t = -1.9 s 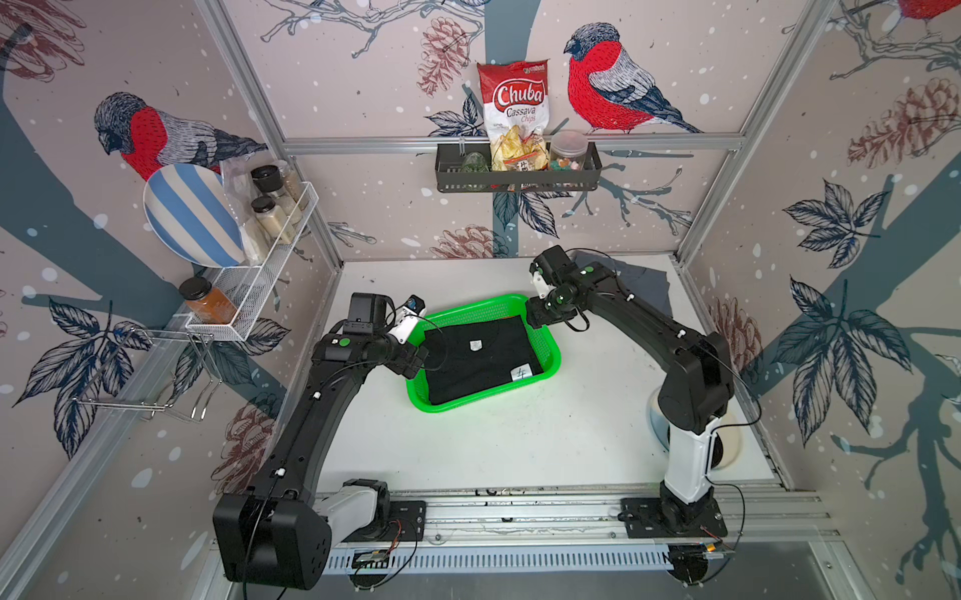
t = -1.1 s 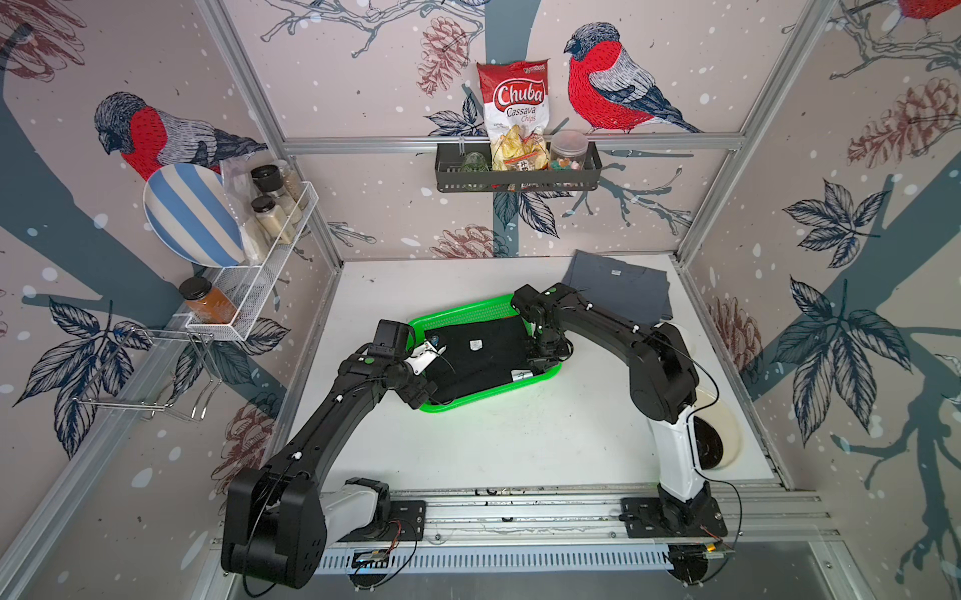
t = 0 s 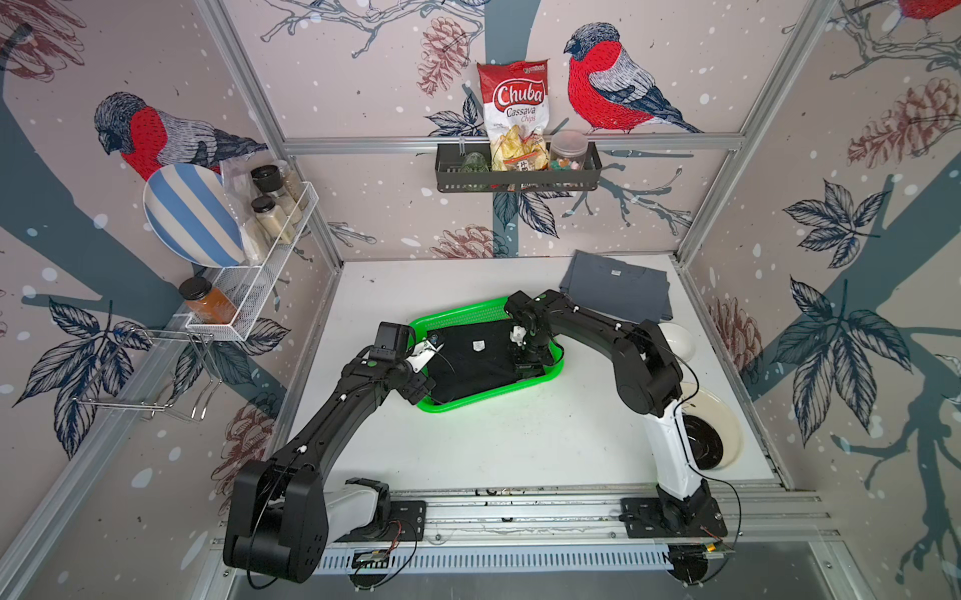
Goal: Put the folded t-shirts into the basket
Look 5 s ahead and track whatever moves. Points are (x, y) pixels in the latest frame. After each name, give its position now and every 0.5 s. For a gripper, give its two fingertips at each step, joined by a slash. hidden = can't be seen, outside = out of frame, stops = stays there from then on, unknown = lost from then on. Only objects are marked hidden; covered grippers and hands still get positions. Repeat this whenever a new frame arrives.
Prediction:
green plastic basket: (486, 354) (485, 357) (485, 355) (485, 355) (485, 355) (485, 355) (453, 362) (430, 364) (410, 366) stops
black folded t-shirt: (483, 360) (485, 361) (485, 361) (485, 361) (485, 361) (485, 361) (459, 369) (439, 372) (420, 373) stops
grey folded t-shirt: (617, 288) (617, 288) (617, 288) (617, 288) (613, 293) (593, 311) (579, 335) (571, 340) (565, 340) (561, 354) (550, 381)
robot's left gripper: (402, 357)/(426, 384) (401, 357)/(426, 384) (389, 350)/(416, 374) (378, 348)/(408, 372) (375, 349)/(407, 369) (375, 353)/(407, 372) (363, 347)/(396, 366) (363, 335)/(397, 356) (437, 324)/(460, 353) (475, 304)/(497, 329) (492, 304)/(510, 329)
robot's right gripper: (521, 380)/(522, 380) (516, 352)/(523, 351) (565, 302)/(589, 304) (567, 274)/(583, 279) (563, 290)/(573, 295) (558, 337)/(567, 339) (533, 372)/(547, 373) (489, 380)/(503, 381) (552, 352)/(566, 357) (542, 388)/(551, 393) (548, 359)/(581, 381)

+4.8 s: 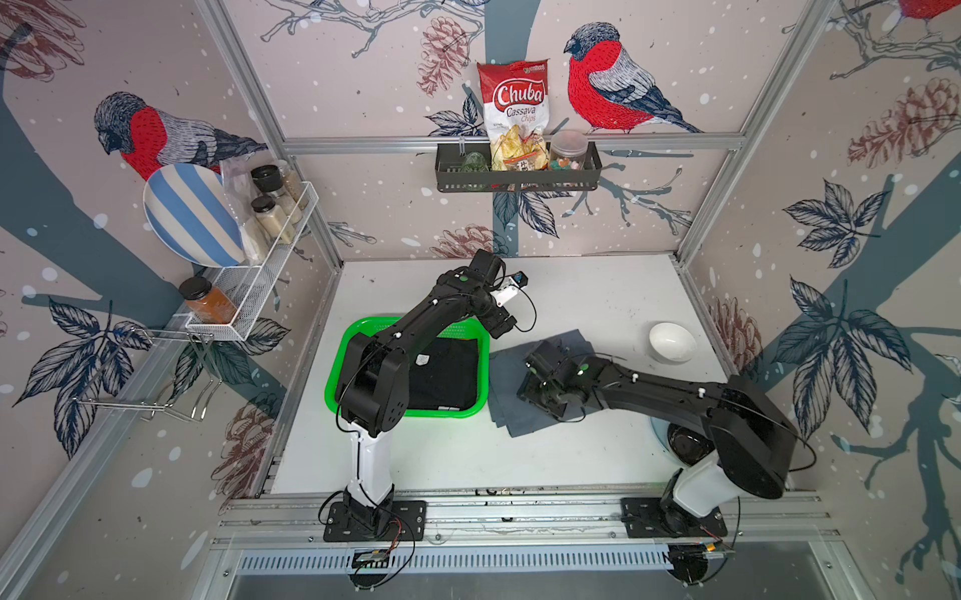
grey folded t-shirt: (550, 381) (550, 381) (550, 382) (549, 382) (549, 380) (551, 376) (551, 370) (543, 358) (483, 378) (420, 404) (413, 406)
robot's left gripper: (490, 302)/(510, 328) (493, 310)/(509, 337) (493, 325)/(503, 354) (494, 331)/(502, 358) (496, 338)/(501, 363) (500, 348)/(503, 365) (503, 355)/(504, 357) (503, 340)/(503, 342) (441, 369)/(441, 372) (371, 398)/(371, 401) (375, 408)/(375, 411)
robot's right gripper: (519, 392)/(538, 404) (609, 329)/(641, 355) (581, 321)/(604, 346) (565, 336)/(581, 355) (576, 347)/(579, 351) (578, 331)/(580, 334) (581, 321)/(583, 324) (593, 324)/(595, 328) (544, 334)/(546, 337) (452, 365)/(455, 368) (468, 374)/(470, 377)

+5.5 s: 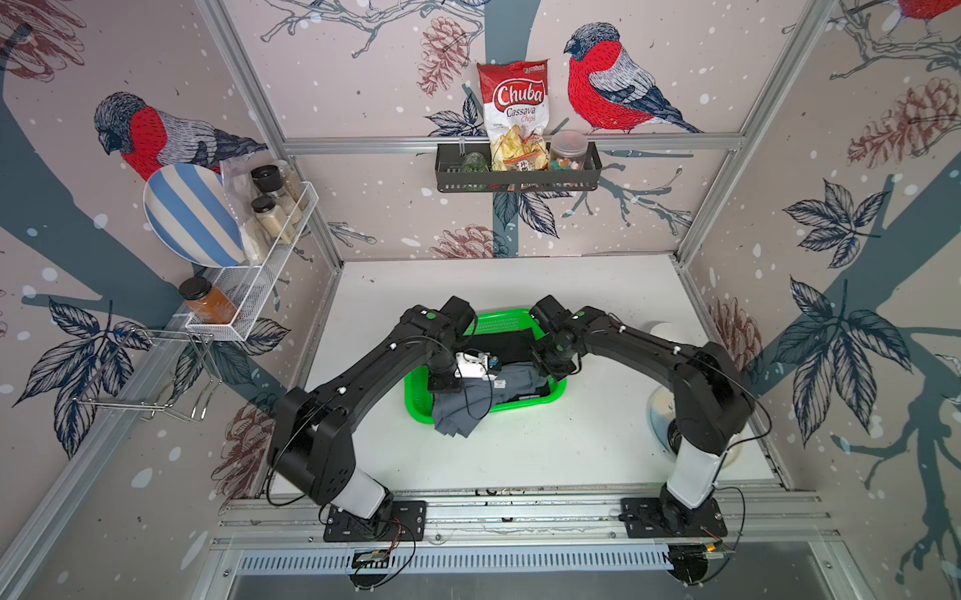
green plastic basket: (485, 366) (532, 360) (548, 358) stops
black folded t-shirt: (486, 369) (533, 366) (548, 364) (548, 364) (549, 362) (550, 358) (550, 356) hidden hidden hidden hidden
grey folded t-shirt: (483, 394) (538, 384) (557, 400) (554, 397) (553, 384) (555, 375) (552, 363) (551, 359) stops
robot's left gripper: (453, 384)/(452, 387) (503, 350)/(503, 353) (503, 375)/(503, 378) (505, 351)/(505, 353) (505, 337)/(504, 339) (508, 330)/(507, 332) (505, 331)/(505, 333) (509, 322)/(508, 324) (505, 290)/(508, 315) (458, 275)/(481, 309) (376, 332)/(415, 336)
robot's right gripper: (539, 370)/(541, 373) (615, 345)/(617, 349) (624, 385)/(625, 389) (614, 369)/(615, 373) (603, 353)/(604, 357) (605, 346)/(605, 350) (598, 340)/(599, 343) (601, 338)/(601, 341) (596, 304)/(607, 339) (595, 292)/(631, 313) (630, 339)/(674, 344)

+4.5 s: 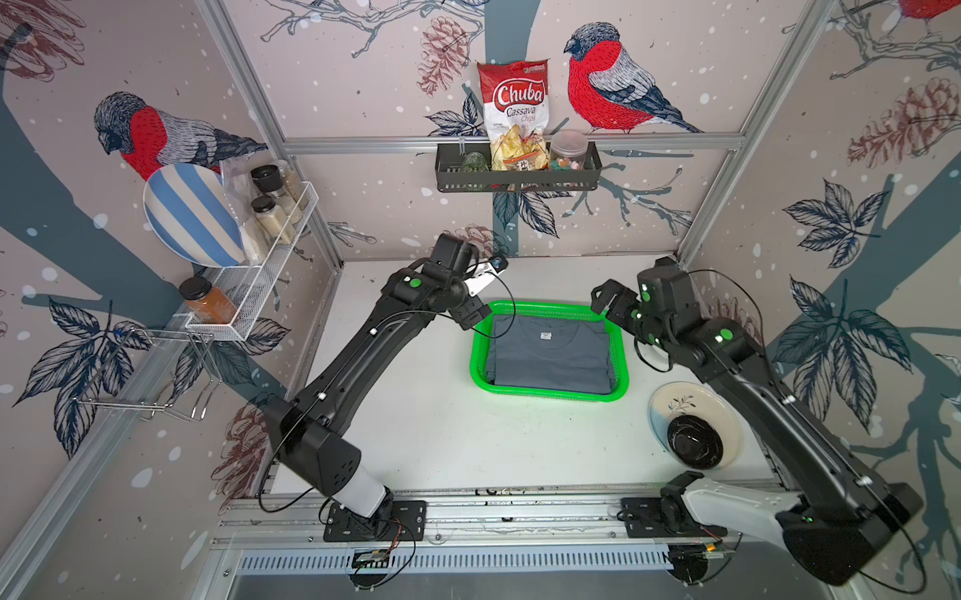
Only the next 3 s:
robot's left gripper: (458, 275)/(481, 309) (376, 332)/(415, 336) (383, 353)/(419, 357) (373, 349)/(410, 348) (367, 340)/(404, 335) stops
robot's right gripper: (595, 292)/(631, 313) (630, 339)/(674, 344) (654, 359)/(695, 375) (640, 342)/(679, 351) (629, 330)/(666, 337) stops

